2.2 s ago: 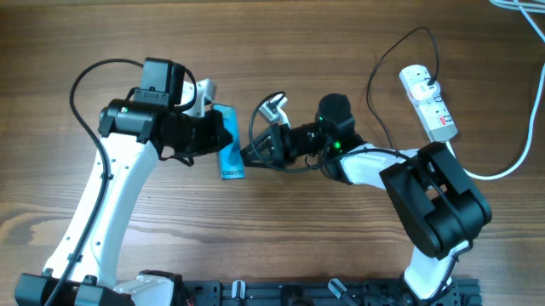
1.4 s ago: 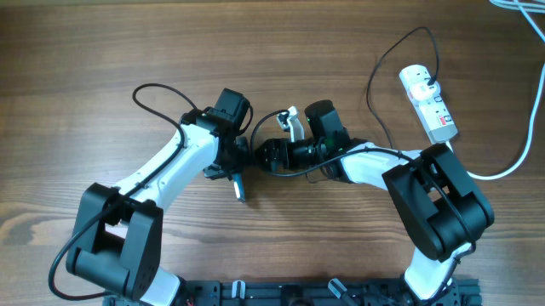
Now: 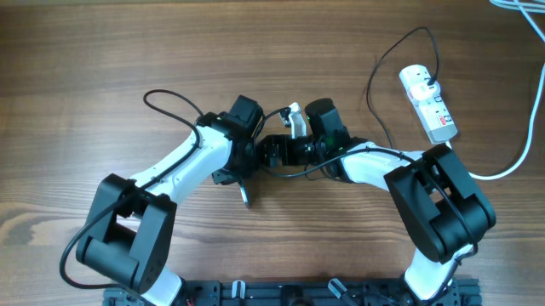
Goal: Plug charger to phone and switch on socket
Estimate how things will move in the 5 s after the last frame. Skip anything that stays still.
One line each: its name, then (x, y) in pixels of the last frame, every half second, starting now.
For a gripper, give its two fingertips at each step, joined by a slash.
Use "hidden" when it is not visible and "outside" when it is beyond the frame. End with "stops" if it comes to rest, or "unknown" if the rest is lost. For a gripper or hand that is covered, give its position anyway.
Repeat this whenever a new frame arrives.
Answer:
blue-screen Galaxy phone: (241, 178) (243, 178) (238, 173) (231, 156) (234, 135) (238, 114) (239, 117) (239, 119) (229, 119) (205, 119) (209, 128)
black charging cable: (378, 121) (378, 121) (378, 121) (378, 121) (378, 121) (378, 121) (378, 121) (378, 121) (373, 122) (362, 127) (362, 127)
robot's left gripper: (238, 176)/(243, 175) (241, 180)/(243, 179) (241, 181)/(242, 180) (229, 135)/(230, 134) (233, 114)/(234, 113) (244, 116)/(245, 116) (246, 120)/(246, 120) (246, 121)/(246, 121) (240, 116)/(241, 116) (213, 120)/(214, 120) (216, 130)/(217, 129)
robot's right gripper: (250, 153)/(273, 152) (250, 153)/(273, 152) (251, 153)/(273, 152) (298, 136)/(328, 137) (328, 167)/(366, 163) (315, 143)/(353, 137) (314, 162)/(346, 156) (324, 179)/(351, 173) (287, 153)/(317, 138) (264, 218)/(289, 199) (256, 187)/(286, 167)

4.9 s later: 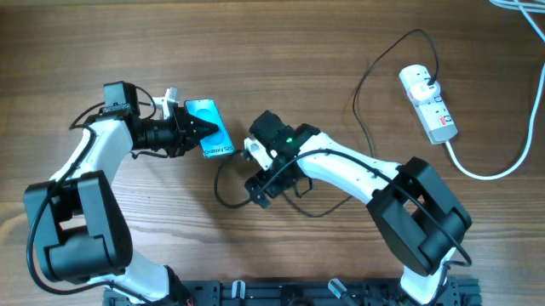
blue-screen Galaxy phone: (209, 128) (209, 128) (209, 128) (209, 128) (209, 127) (209, 127) (209, 126) (209, 125) (222, 112) (227, 103) (220, 96)
black charging cable: (362, 128) (364, 127) (365, 127) (369, 126) (370, 126) (371, 126) (371, 125) (371, 125) (351, 128) (338, 129) (333, 127)
robot's left gripper: (216, 130)/(217, 129) (216, 129)/(217, 129) (216, 129)/(217, 129) (216, 129)/(217, 129) (216, 128)/(216, 128) (216, 128)/(216, 128) (216, 127)/(216, 127) (216, 127)/(216, 126) (221, 104)/(221, 104) (237, 107)/(237, 107) (234, 99)/(234, 99)
robot's right gripper: (256, 200)/(284, 178) (273, 176)/(284, 170) (277, 182)/(291, 172) (287, 176)/(296, 172) (294, 170)/(309, 165) (299, 172)/(309, 168) (298, 162)/(308, 158) (300, 161)/(301, 161) (266, 178)/(266, 177) (237, 169)/(238, 169) (228, 172)/(228, 172)

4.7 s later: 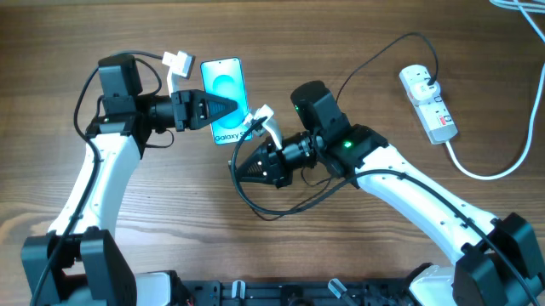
blue-screen Galaxy phone: (227, 100) (215, 93) (208, 88) (208, 88) (209, 88) (212, 88) (216, 88) (221, 87) (230, 90) (235, 91) (234, 89)
robot's left gripper: (235, 104)/(235, 105) (223, 92)/(223, 92) (218, 91)/(218, 91) (218, 91)/(217, 91) (217, 91)/(217, 90) (225, 91)/(225, 91) (225, 92)/(225, 91) (230, 92)/(230, 92) (237, 88)/(237, 88) (248, 100)/(248, 100) (246, 92)/(246, 92)
robot's right gripper: (234, 176)/(235, 175) (231, 167)/(231, 167) (225, 152)/(225, 152) (223, 148)/(224, 148) (223, 148)/(224, 148) (223, 148)/(223, 148) (231, 146)/(231, 145) (231, 144)/(231, 144) (240, 136)/(240, 136) (249, 145)/(251, 136) (241, 155)/(242, 150)

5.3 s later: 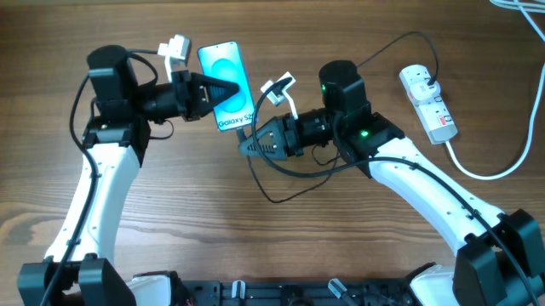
blue-screen Galaxy phone: (227, 86) (227, 87) (227, 87) (227, 88) (227, 88) (227, 88) (227, 88) (227, 88) (225, 89) (228, 94) (235, 102)
robot's left gripper: (236, 89)/(237, 88) (236, 90)/(236, 89) (236, 90)/(236, 89) (236, 90)/(236, 90) (236, 90)/(236, 90) (236, 91)/(236, 90) (236, 90)/(236, 90) (236, 90)/(236, 90) (236, 93)/(235, 93) (236, 95)/(236, 95) (244, 106)/(244, 106)
robot's right gripper: (240, 149)/(243, 145) (246, 135)/(248, 132) (244, 138)/(244, 138) (243, 140)/(243, 140) (249, 139)/(249, 139) (245, 146)/(245, 146) (241, 150)/(243, 148) (240, 148)/(240, 148) (237, 149)/(237, 149) (236, 147)/(236, 146) (241, 133)/(242, 129)

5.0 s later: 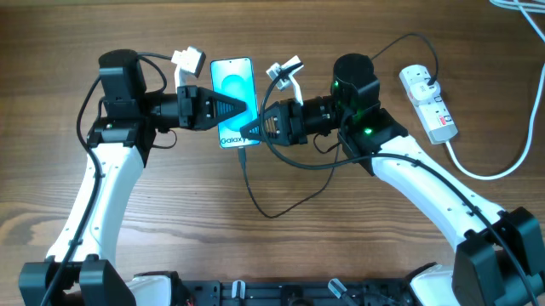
blue-screen Galaxy phone: (235, 102) (249, 108) (264, 124) (264, 130) stops
black charging cable: (340, 132) (344, 131) (352, 132) (354, 133) (353, 133) (355, 132) (360, 131) stops
robot's left gripper: (244, 106)/(244, 106) (239, 98)/(242, 94) (171, 117)/(199, 94) (167, 118)/(196, 94) stops
robot's right gripper: (241, 133)/(242, 130) (249, 132)/(249, 132) (269, 142)/(270, 142) (264, 147)/(265, 147) (264, 149)/(269, 149) (260, 145)/(272, 146) (266, 137)/(280, 138) (272, 143)/(293, 141) (364, 98)/(407, 104) (458, 93)/(496, 117) (454, 112)/(483, 141)

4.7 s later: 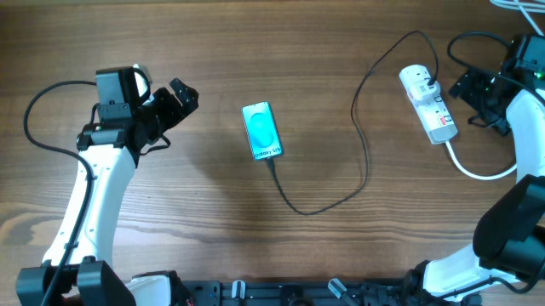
robot's left gripper: (166, 118)/(195, 94) (166, 118)/(195, 94) (166, 118)/(195, 94) (166, 118)/(195, 94) (166, 118)/(195, 94) (166, 118)/(195, 94) (166, 118)/(195, 94) (166, 118)/(195, 94) (166, 118)/(195, 94) (166, 118)/(195, 94) (145, 103)/(178, 82)
robot's right gripper: (459, 90)/(494, 116) (454, 105)/(483, 134) (439, 98)/(470, 121) (442, 96)/(474, 120) (441, 95)/(472, 118) (436, 98)/(469, 120) (429, 99)/(469, 109) stops

